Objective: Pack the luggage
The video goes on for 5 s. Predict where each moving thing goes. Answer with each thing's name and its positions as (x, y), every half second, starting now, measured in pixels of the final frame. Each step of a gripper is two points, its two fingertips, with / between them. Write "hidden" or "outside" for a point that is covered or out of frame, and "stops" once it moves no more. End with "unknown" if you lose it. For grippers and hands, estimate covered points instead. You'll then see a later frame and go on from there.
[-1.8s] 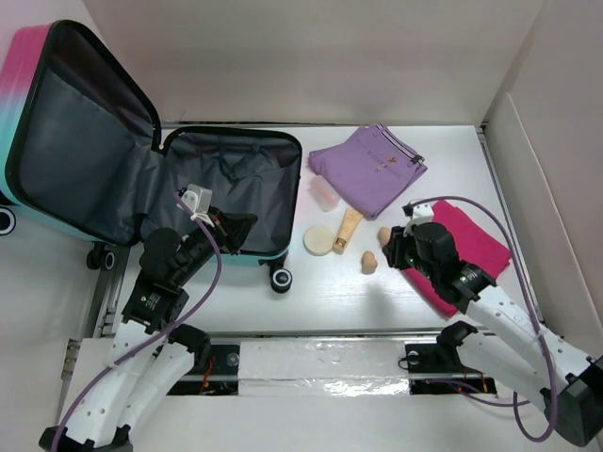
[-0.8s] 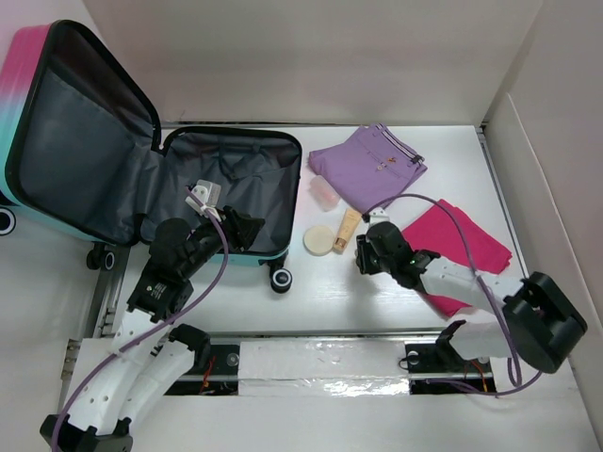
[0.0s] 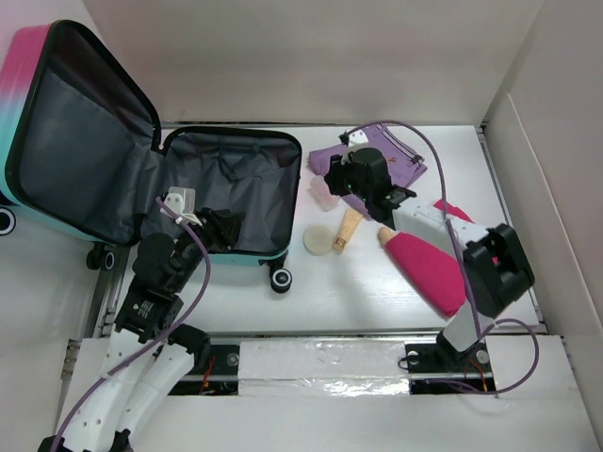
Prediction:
translucent pink bottle: (324, 192) (317, 189) (316, 191) (316, 192) (318, 193) (315, 185) (274, 191) (223, 220) (224, 220) (224, 220) hidden
beige cosmetic tube: (348, 229) (348, 229) (348, 229) (348, 229) (348, 229) (348, 229) (348, 229) (348, 229) (347, 229) (311, 193) (254, 180)
robot's right gripper: (324, 178)/(332, 176) (322, 197)/(340, 191) (316, 199)/(339, 190) (313, 185)/(335, 172) (310, 195)/(325, 184) (328, 200)/(342, 193) (271, 182)/(292, 165) (338, 226)/(359, 223) (344, 236)/(357, 235) (330, 221)/(341, 219) (314, 186)/(329, 183)

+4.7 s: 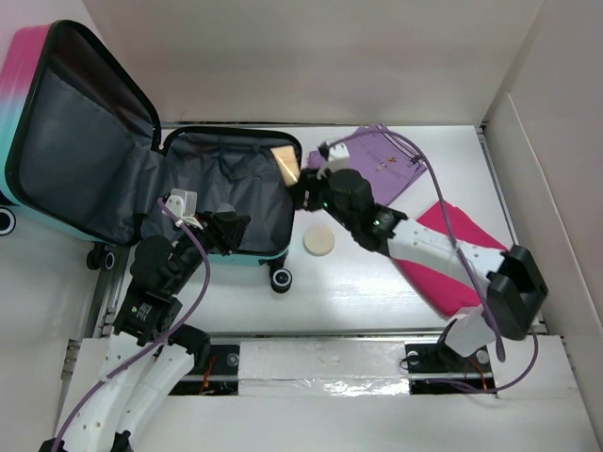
beige makeup sponge: hidden (385, 236) hidden (385, 236) (370, 228) (317, 209) (281, 223) (272, 240) stops
beige cosmetic tube: (288, 169) (232, 187) (228, 196) (234, 199) stops
round cream powder puff: (318, 240) (318, 240) (318, 240) (318, 240) (318, 240) (318, 240) (318, 240) (317, 235) (311, 207) hidden (174, 236)
robot's right gripper: (288, 187)/(306, 182) (368, 200)/(378, 201) (375, 229)/(390, 229) (380, 229)/(393, 229) (384, 230)/(384, 230) (292, 182)/(301, 178) (314, 206)/(317, 206) (325, 236)/(336, 234) (336, 218)/(336, 218) (260, 180)/(287, 172) (359, 198)/(359, 198)

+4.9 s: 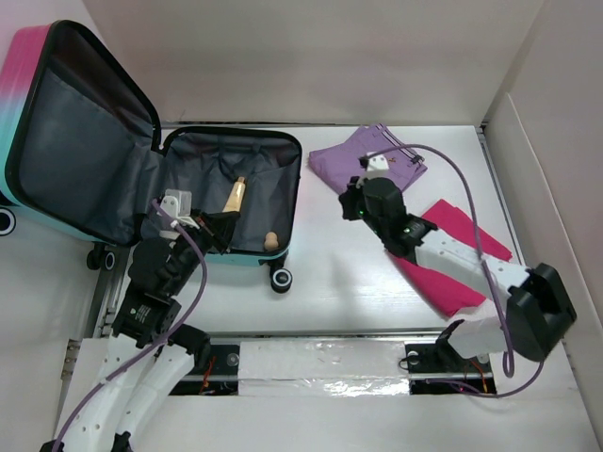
folded purple garment: (369, 169) (369, 169) (370, 169) (372, 169) (373, 169) (377, 167) (377, 165) (303, 151) (250, 178) (241, 196) (239, 195)
robot's left gripper: (238, 211)/(240, 211) (315, 187)/(318, 188) (336, 185)/(368, 181) (325, 202)/(348, 187) (333, 193)/(350, 178) (343, 185)/(347, 182) (349, 173)/(351, 173) (281, 108)/(284, 108) (210, 184)/(212, 183) (184, 203)/(198, 192) (306, 161)/(315, 161)
robot's right gripper: (341, 195)/(341, 195) (399, 195)/(399, 195) (448, 195)/(458, 197) (437, 200)/(447, 202) (436, 201)/(447, 202) (437, 202)/(447, 204) (435, 203)/(445, 204) (433, 203)/(443, 204) (432, 204)/(443, 204) (431, 204)/(441, 205) (437, 204)/(437, 204)

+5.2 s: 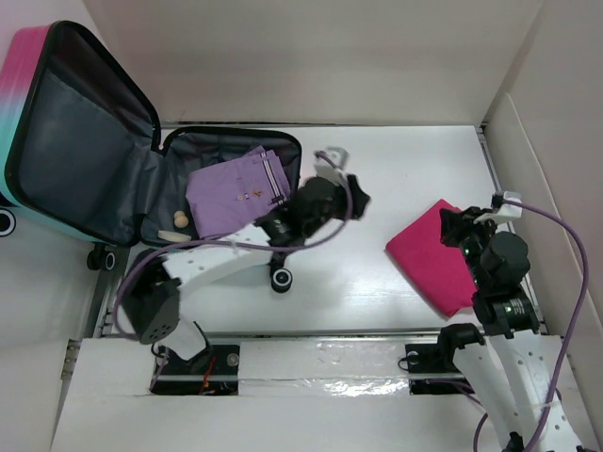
folded crimson garment: (448, 257) (446, 255) (442, 251) (390, 220) (387, 217) (389, 212) (373, 204) (285, 174) (233, 193) (230, 191) (229, 190)
robot's left gripper: (354, 194)/(368, 196) (381, 255)/(407, 263) (399, 246)/(402, 246) (332, 207)/(353, 204) (348, 235)/(370, 234) (357, 219)/(359, 219) (348, 200)/(351, 200) (256, 160)/(259, 159) (192, 191)/(195, 189) (162, 185)/(184, 173) (100, 192)/(102, 190)
robot's right gripper: (442, 207)/(443, 207) (450, 207)/(457, 208) (437, 210)/(444, 210) (421, 209)/(426, 209) (412, 207)/(417, 207) (408, 208)/(412, 207) (403, 204)/(408, 203) (411, 202)/(417, 202) (415, 204)/(421, 204) (410, 208)/(413, 207) (401, 211)/(401, 211)

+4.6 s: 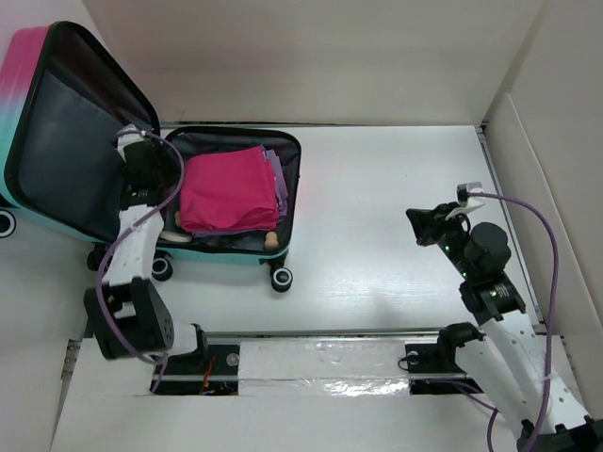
pink and teal suitcase: (143, 166) (143, 166) (145, 164) (147, 161) (225, 162) (243, 177) (245, 177) (245, 177) (271, 179) (289, 193) (293, 195)
folded purple garment: (236, 194) (236, 194) (236, 194) (236, 194) (262, 179) hidden hidden hidden hidden hidden hidden
folded crimson garment: (229, 190) (229, 190) (229, 190) (229, 190) (258, 176) hidden hidden hidden hidden hidden hidden
beige makeup sponge: (271, 241) (271, 241) (271, 241) (271, 241) (303, 218) hidden hidden hidden hidden hidden hidden
robot's left gripper: (153, 180)/(171, 168) (95, 222)/(105, 208) (74, 249)/(89, 223) (94, 211)/(96, 208) (223, 227)/(248, 229) (274, 192)/(303, 193) (129, 161)/(142, 147) (144, 198)/(155, 184) (187, 223)/(195, 209) (250, 280)/(266, 272) (235, 211)/(246, 204)
robot's right gripper: (407, 209)/(407, 209) (400, 211)/(401, 210) (392, 214)/(395, 214) (389, 217)/(391, 216) (380, 221)/(383, 220) (383, 219)/(383, 219) (375, 213)/(375, 213) (365, 184)/(365, 184) (340, 161)/(343, 160) (337, 122)/(360, 119) (386, 114)/(386, 114)

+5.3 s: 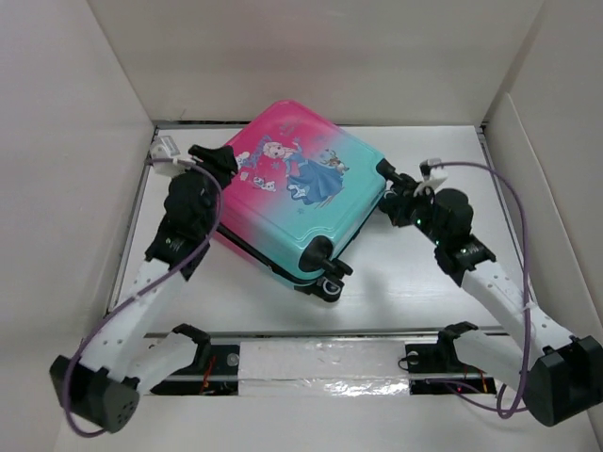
pink and teal suitcase: (293, 195) (293, 195) (291, 192) (308, 194) (321, 190) (331, 191) (331, 191) (331, 191) (318, 195) (298, 186) (295, 186)
robot's left gripper: (216, 156)/(227, 147) (185, 179)/(194, 167) (202, 212)/(209, 202) (236, 255)/(245, 249) (271, 257)/(281, 253) (266, 242)/(277, 237) (211, 144)/(220, 128) (229, 150)/(240, 135) (230, 186)/(238, 170) (229, 142)/(236, 126) (227, 138)/(235, 123)
robot's right gripper: (383, 197)/(383, 197) (377, 210)/(377, 210) (371, 167)/(371, 167) (358, 126)/(361, 126) (315, 108)/(335, 100) (399, 189)/(399, 189) (419, 220)/(419, 220) (421, 221)/(421, 221) (396, 204)/(396, 204) (376, 175)/(380, 177) (373, 206)/(375, 206)

